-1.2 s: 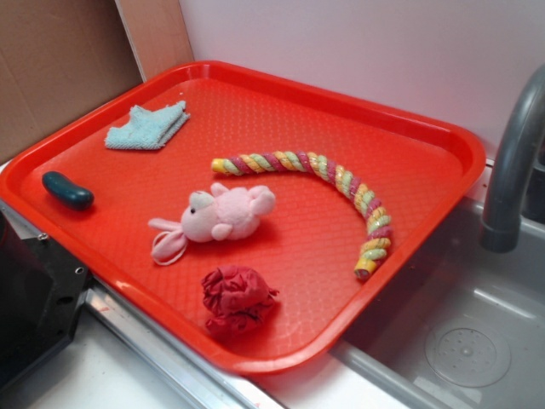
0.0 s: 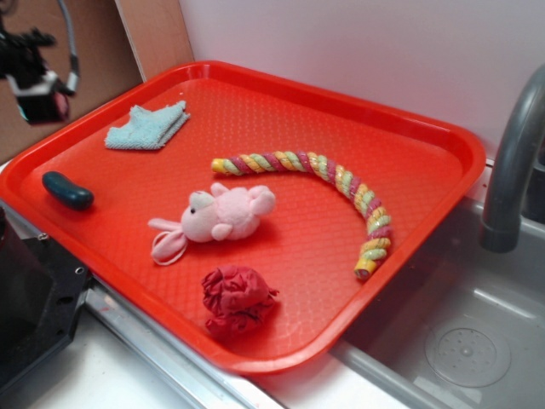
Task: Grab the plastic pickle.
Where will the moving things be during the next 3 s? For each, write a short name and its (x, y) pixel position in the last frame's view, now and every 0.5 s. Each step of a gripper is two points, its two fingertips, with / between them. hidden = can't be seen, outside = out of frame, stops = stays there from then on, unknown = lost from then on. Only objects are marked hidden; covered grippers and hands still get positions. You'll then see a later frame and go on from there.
dark green plastic pickle: (67, 190) (60, 196) (54, 200) (65, 198) (74, 197) (72, 189) (61, 154)
robot's right gripper: outside/(48, 116) (17, 160)/(86, 157) (18, 193)/(84, 192) (46, 185)/(107, 190) (57, 190)/(109, 192) (69, 199)/(103, 200) (107, 87)/(130, 95)

